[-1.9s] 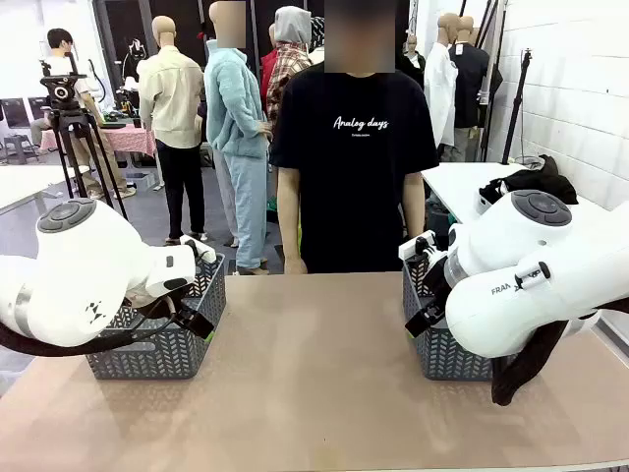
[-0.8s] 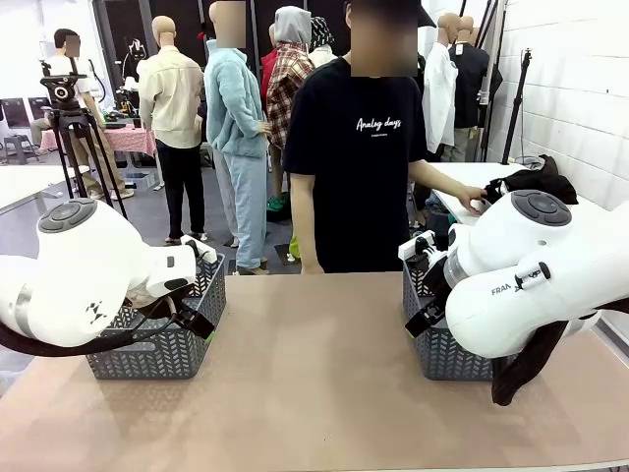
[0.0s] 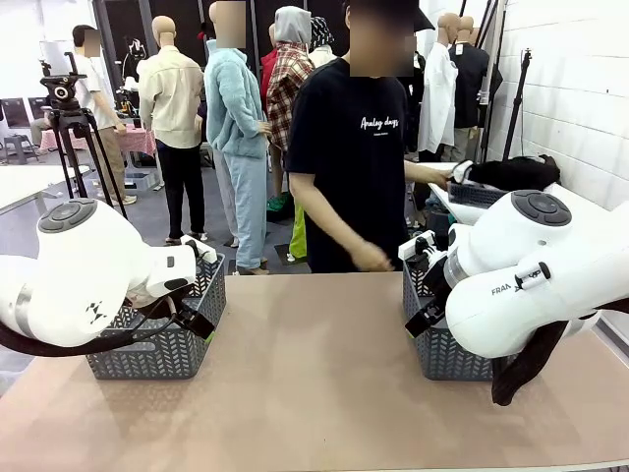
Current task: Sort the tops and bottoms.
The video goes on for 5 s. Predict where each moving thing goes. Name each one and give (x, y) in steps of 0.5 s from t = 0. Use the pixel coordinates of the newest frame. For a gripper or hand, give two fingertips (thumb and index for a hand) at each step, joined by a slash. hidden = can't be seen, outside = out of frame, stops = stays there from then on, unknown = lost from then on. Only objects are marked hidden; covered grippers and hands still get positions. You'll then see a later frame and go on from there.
translucent white plastic basket: (493, 195) (433, 196) (339, 213) (300, 234) (311, 240) (328, 294) (328, 299) (281, 250) (286, 167) (391, 178) (471, 188)
blue denim shorts: hidden hidden hidden hidden (313, 248) (325, 293) (325, 306) (322, 314) stops
folded black garment: hidden hidden hidden (307, 236) (318, 265) (320, 315) (318, 328) (313, 334) stops
white garment with black trim: (493, 179) (432, 182) (342, 193) (310, 218) (320, 262) (324, 310) (323, 321) stops
loose black garment: (507, 174) (425, 168) (336, 183) (306, 202) (327, 263) (328, 317) (327, 328) stops
hand on the left: (388, 261)/(391, 269) (401, 190)/(418, 216) (286, 194)/(295, 218) (272, 185)/(275, 206) (294, 185)/(287, 210) (329, 234)/(317, 249) (332, 235)/(320, 249) (275, 182)/(264, 206) (261, 119)/(258, 151) (363, 148)/(371, 183) (413, 185)/(421, 211)
hand on the right: (453, 175)/(450, 192) (447, 167)/(457, 187) (389, 189)/(394, 206) (343, 144)/(334, 173) (348, 225)/(338, 250) (349, 261)/(343, 281) (347, 256)/(342, 277) (350, 262)/(356, 278) (367, 248)/(374, 256) (431, 196)/(442, 201) (470, 182)/(485, 182)
robot's left gripper: (209, 338)/(178, 319) (209, 338)/(178, 319) (209, 337)/(179, 318) (218, 307)/(187, 284) (174, 270)/(140, 241) (166, 247)/(128, 221) stops
robot's right gripper: (442, 312)/(411, 333) (442, 312)/(411, 333) (442, 311)/(411, 332) (447, 256)/(412, 276) (470, 210)/(430, 230) (489, 209)/(447, 227) stops

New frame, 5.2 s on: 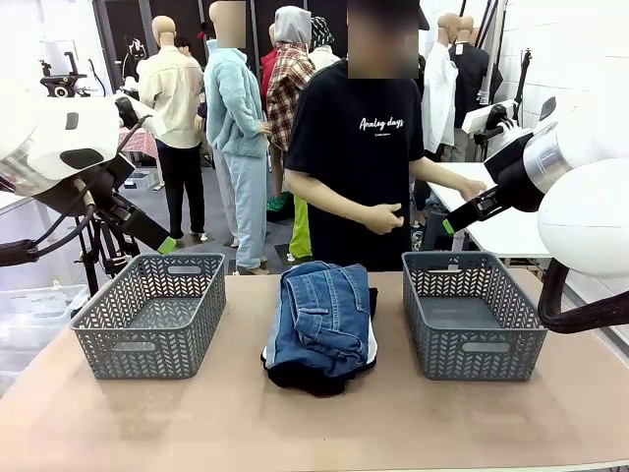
hand on the left: (401, 206)/(403, 220) (353, 244)/(348, 255) (299, 264)/(292, 271) (305, 263)/(298, 272) (306, 264)/(300, 274) (305, 264)/(299, 274) (303, 264)/(296, 273) (293, 263)/(287, 270) (287, 265)/(282, 270) outside outside
hand on the right: (470, 200)/(486, 196) (451, 215)/(472, 201) (417, 258)/(423, 269) (412, 258)/(417, 270) (415, 260)/(419, 272) (418, 262)/(423, 273) (413, 259)/(418, 271) (399, 253)/(401, 265) (386, 250)/(387, 262) outside outside
robot's right gripper: (490, 209)/(449, 226) (490, 209)/(449, 226) (490, 209)/(449, 226) (490, 209)/(449, 226) (490, 209)/(449, 226) (490, 209)/(448, 226) (490, 209)/(449, 226) (490, 209)/(449, 226) (490, 209)/(449, 226) (487, 214)/(446, 231) (479, 235)/(440, 246)

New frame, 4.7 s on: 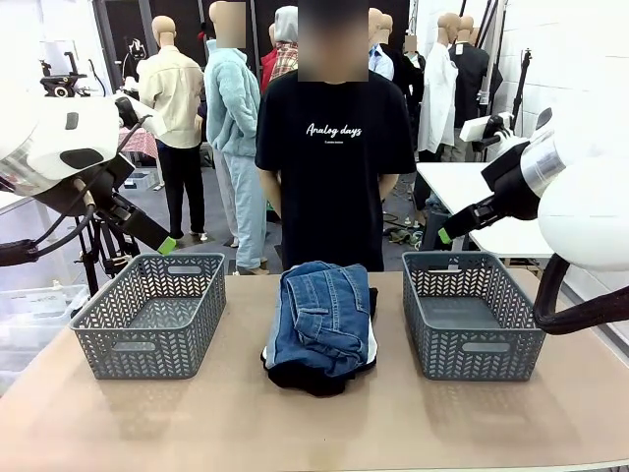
robot's left gripper: (168, 247)/(130, 220) (168, 247)/(130, 220) (170, 250)/(132, 223) (191, 267)/(156, 245) (196, 272)/(162, 251) (235, 275)/(206, 254) (252, 282)/(225, 263) (276, 282)/(249, 262) (306, 279)/(275, 267) (308, 281)/(273, 275) (324, 286)/(287, 288)
robot's right gripper: (485, 221)/(444, 236) (479, 234)/(439, 245) stops

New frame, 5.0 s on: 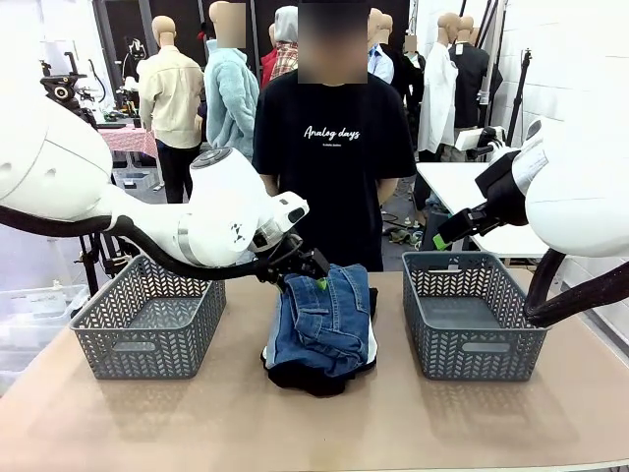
blue denim shorts: (320, 318) (321, 318) (321, 319) (320, 318) (320, 318) (325, 304) (320, 281) (314, 257) (312, 233) (322, 205) (332, 176)
robot's left gripper: (324, 286)/(287, 288) (323, 293)/(287, 296) (319, 296)/(298, 298) (313, 296)/(308, 296) (312, 294)/(308, 295) (330, 263)/(326, 263) (332, 220)/(328, 220) (337, 214)/(332, 214) (333, 167)/(328, 166) (344, 125)/(339, 124) (344, 101)/(338, 99)
robot's right gripper: (478, 233)/(438, 243) (478, 233)/(438, 243) (478, 233)/(438, 243) (478, 233)/(438, 243) (478, 233)/(438, 243) (518, 233)/(472, 241) (558, 258)/(508, 261) (570, 261)/(517, 263) (591, 276)/(536, 275) (612, 291)/(555, 287) (613, 292)/(556, 287)

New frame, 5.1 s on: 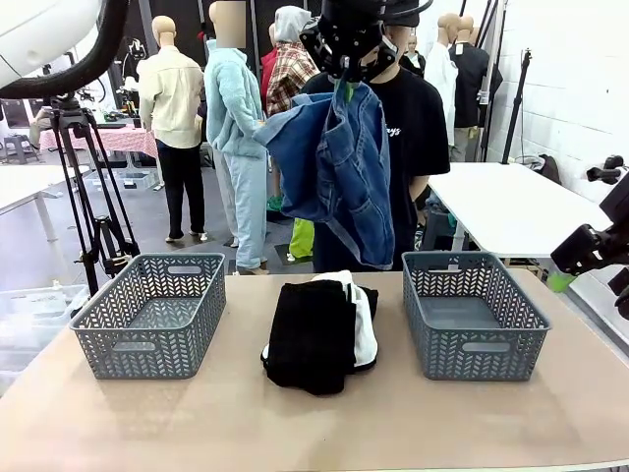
blue denim shorts: (334, 170) (330, 176) (329, 178) (331, 178) (331, 178) (332, 178) (331, 178) (361, 172) (407, 184) (415, 190) (426, 212)
hand on the right: outside outside outside (498, 188)/(500, 197) (487, 192)/(492, 209) (473, 200)/(481, 227) (471, 196)/(479, 222) (469, 192)/(477, 218) (474, 191)/(483, 217) (475, 193)/(483, 219) (471, 192)/(476, 208)
robot's left gripper: (345, 98)/(340, 96) (345, 106)/(340, 105) (345, 107)/(340, 105) (345, 107)/(340, 105) (345, 107)/(340, 105) (346, 107)/(340, 105) (346, 107)/(340, 105) (363, 103)/(358, 102) (425, 122)/(420, 122) (436, 129)/(431, 129) (439, 157)/(434, 158)

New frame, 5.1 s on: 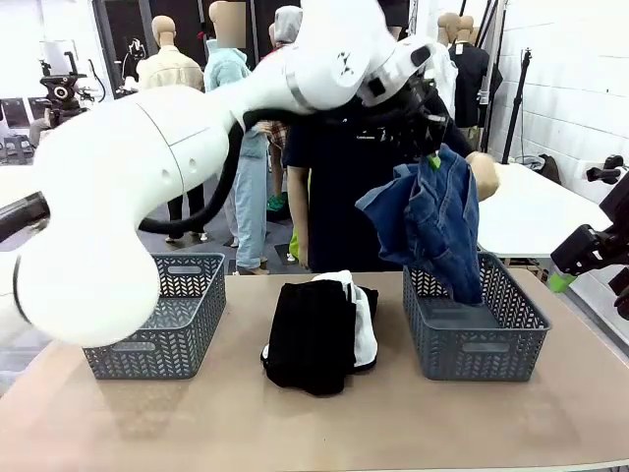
blue denim shorts: (429, 218) (431, 248) (434, 278) (439, 297) (443, 303) (449, 307) (452, 309) stops
robot's left gripper: (438, 165)/(433, 166) (451, 192)/(447, 193) (441, 241)/(438, 241) (445, 272)/(442, 272) (444, 278)/(441, 278) (445, 300)/(442, 299) (445, 302)/(442, 300) (449, 309)/(447, 308) (456, 309)/(448, 301) (465, 295)/(453, 277) (472, 275)/(458, 253)

